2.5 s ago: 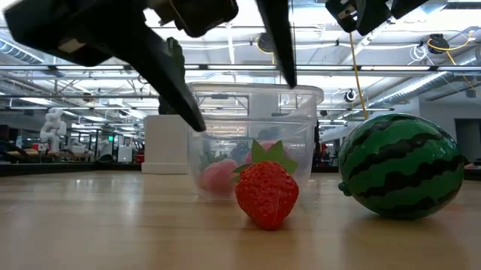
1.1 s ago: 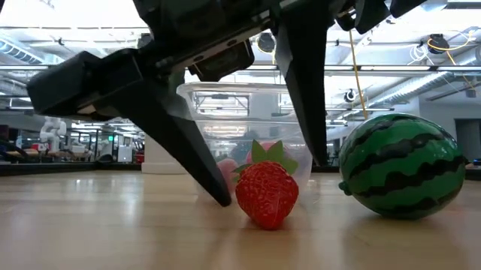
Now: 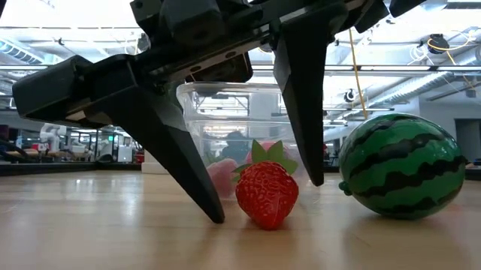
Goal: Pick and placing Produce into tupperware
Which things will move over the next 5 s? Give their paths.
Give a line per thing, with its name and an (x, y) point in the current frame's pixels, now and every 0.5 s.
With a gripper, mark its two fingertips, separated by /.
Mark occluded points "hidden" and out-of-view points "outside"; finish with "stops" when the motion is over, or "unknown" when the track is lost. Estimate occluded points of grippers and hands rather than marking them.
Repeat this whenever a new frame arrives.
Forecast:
large red strawberry: (267, 189) (260, 189) (250, 193) (262, 167) (270, 139) (294, 84) hidden hidden (249, 41) (251, 56) (249, 89)
clear plastic container: (247, 141) (251, 141) (235, 139) stops
pale pink strawberry: (221, 178) (222, 178) (213, 178) (207, 179) stops
red tomato: (269, 164) (268, 164) (257, 161) (246, 163) (255, 165) (263, 165) stops
robot's left gripper: (219, 223)/(314, 186) (248, 216)/(296, 197) (232, 223)/(285, 200) (252, 188)/(298, 166) (257, 152)/(300, 128) (281, 102)/(329, 74) outside outside (229, 42)/(252, 34) (235, 64)/(260, 56) (233, 106)/(261, 99)
robot's right gripper: (389, 15)/(359, 29) (389, 15)/(359, 29) (389, 15)/(360, 29) (389, 14)/(359, 29) (389, 14)/(359, 29) (389, 14)/(359, 29) (390, 16)/(360, 30) (390, 16)/(360, 30) (390, 15)/(360, 30) (390, 32)/(362, 43) (359, 53)/(339, 57)

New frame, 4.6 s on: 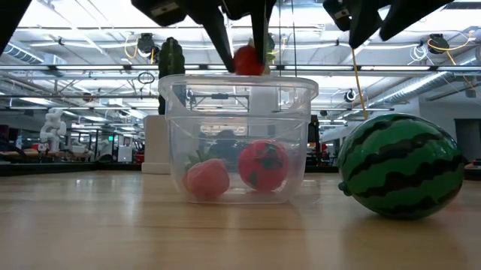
large red strawberry: (252, 60) (248, 97) (248, 128) (257, 142) (259, 171) stops
robot's left gripper: (236, 72)/(262, 65) (229, 110)/(258, 103) (242, 144)/(270, 137) (240, 146)/(268, 140) (232, 141)/(281, 129) outside outside outside outside outside outside
robot's right gripper: (379, 39)/(353, 46) (355, 52)/(337, 56) (341, 29)/(330, 34) (340, 24)/(331, 29) (340, 24)/(331, 29) (408, 51)/(386, 64) (459, 77)/(427, 92) (472, 135)/(439, 144) (450, 163)/(421, 167) (446, 180)/(418, 181) (450, 148)/(424, 151)

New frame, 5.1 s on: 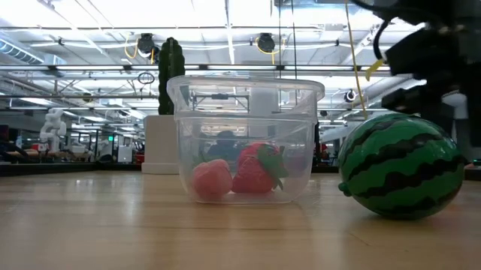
small pinkish-red fruit: hidden hidden hidden hidden hidden hidden hidden (409, 104) (301, 64) (269, 104) (232, 163)
robot's left gripper: outside outside outside outside outside outside outside outside outside (27, 1)/outside (27, 1)/outside
robot's right gripper: (473, 147)/(443, 151) outside/(476, 153) outside/(479, 154) outside outside outside outside (407, 73)/(389, 80) (294, 41)/(282, 48) (267, 113)/(254, 116) (260, 113)/(243, 116)

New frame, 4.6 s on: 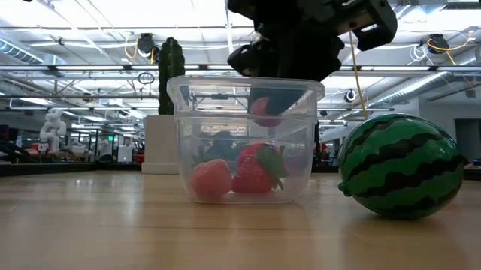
small pinkish-red fruit: (267, 112) (227, 171) (226, 175) stops
robot's left gripper: (27, 1)/outside (27, 1)/outside (34, 1)/outside (43, 1)/outside outside stops
robot's right gripper: (267, 116)/(253, 118) (260, 113)/(242, 116) (304, 34)/(284, 40) (382, 14)/(359, 28) (423, 62)/(393, 74) (417, 71)/(386, 84) (415, 58)/(367, 84) (393, 111)/(374, 130) (401, 136)/(384, 152) (412, 159)/(394, 170) (424, 183)/(404, 188)

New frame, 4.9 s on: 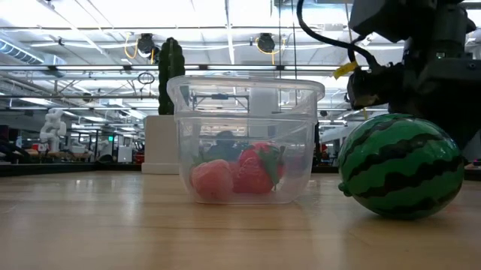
purple striped onion: hidden hidden hidden hidden (337, 57) (292, 23) (258, 30) (254, 52) (248, 74) (239, 110) (231, 145)
robot's left gripper: outside outside outside outside outside (60, 6)/outside (49, 7)/outside (66, 7)/outside (79, 15)/(106, 3) stops
robot's right gripper: (425, 182)/(404, 187) (425, 183)/(403, 188) (421, 183)/(403, 187) (420, 183)/(404, 187) (379, 127)/(367, 148) outside/(264, 10) (243, 7)/(235, 46) (248, 35)/(233, 67) (239, 58)/(224, 85) (253, 79)/(238, 105) (244, 69)/(231, 96)

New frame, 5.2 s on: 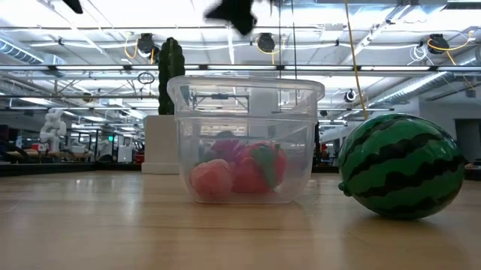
robot's left gripper: (83, 14)/(110, 0) outside outside outside outside outside outside outside outside outside outside
robot's right gripper: outside/(206, 21) outside/(300, 3) outside outside (354, 3)/(341, 27) outside (418, 32)/(373, 71) (421, 10)/(374, 63) outside outside outside

